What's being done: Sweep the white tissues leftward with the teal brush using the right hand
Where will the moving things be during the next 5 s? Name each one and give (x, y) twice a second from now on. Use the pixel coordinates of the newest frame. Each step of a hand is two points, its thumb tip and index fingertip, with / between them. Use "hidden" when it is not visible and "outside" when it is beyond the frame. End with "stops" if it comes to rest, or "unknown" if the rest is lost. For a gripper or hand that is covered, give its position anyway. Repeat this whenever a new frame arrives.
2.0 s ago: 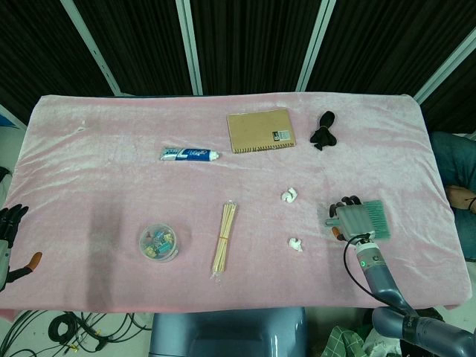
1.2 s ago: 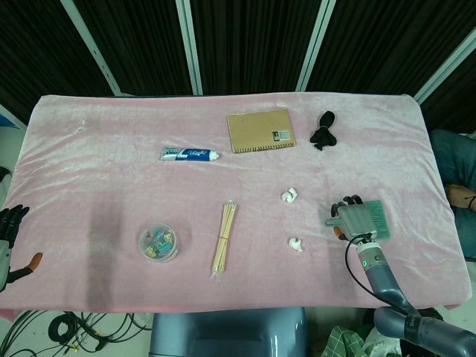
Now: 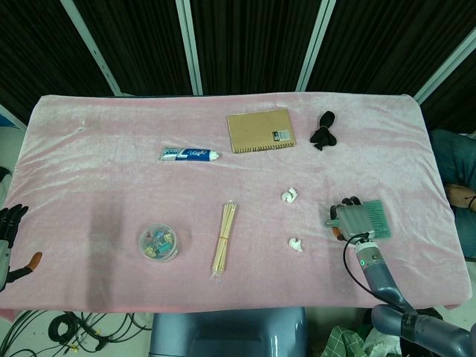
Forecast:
teal brush: (363, 220) (358, 221) (347, 221) (341, 242) (324, 249) (313, 248) (300, 239) (292, 228) (287, 213) (296, 208) (301, 208)
crumpled white tissue: (295, 244) (295, 244) (295, 244) (295, 244) (295, 244) (295, 244) hidden hidden (281, 231) stops
right robot hand: (333, 228)/(332, 219) (329, 228)/(327, 219) (326, 216)/(329, 209) (321, 236)/(323, 230) (306, 243)/(309, 237) (295, 241)/(299, 234) (286, 224)/(290, 218) (280, 211)/(285, 206) (278, 195)/(283, 190) (286, 194)/(291, 187) (288, 195)/(290, 188)

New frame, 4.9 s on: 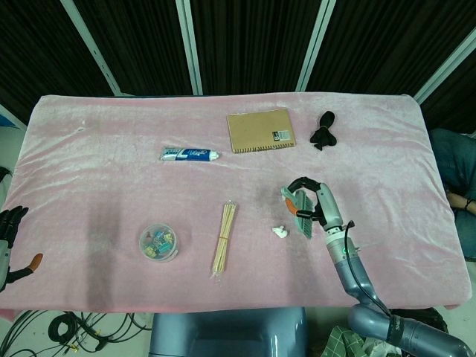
teal brush: (300, 210) (308, 196) (295, 191) (270, 197) (266, 198) (279, 208) (284, 216) (281, 218) (273, 216) (269, 211) (297, 201)
crumpled white tissue: (289, 196) (289, 196) (289, 196) hidden hidden (266, 202) (266, 202) (266, 202) (266, 202) hidden (266, 202)
crumpled white tissue: (280, 232) (280, 232) (280, 232) (280, 232) (280, 232) (280, 232) (280, 232) (278, 232) (275, 232) hidden (262, 234)
right robot hand: (286, 198)/(289, 191) (293, 185)/(295, 178) (281, 182)/(283, 174) (255, 189)/(257, 181) (252, 191)/(254, 182) (264, 202)/(267, 192) (270, 208)/(273, 199) (267, 205)/(271, 197) (264, 202)/(269, 194) (266, 194)/(271, 188) (288, 187)/(292, 180)

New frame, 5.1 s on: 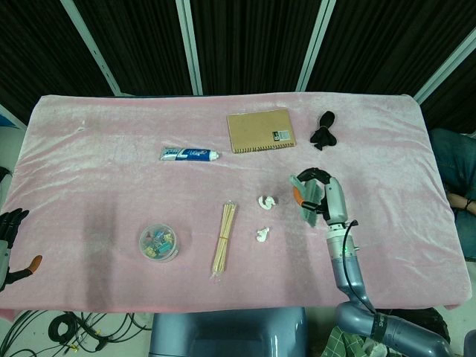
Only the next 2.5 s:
teal brush: (307, 199) (338, 207) (335, 213) (339, 219) stops
right robot hand: (294, 187)/(298, 179) (315, 207)/(317, 199) (309, 216)/(309, 208) (314, 230)/(311, 208) (330, 217)/(330, 179) (368, 260)/(370, 220)

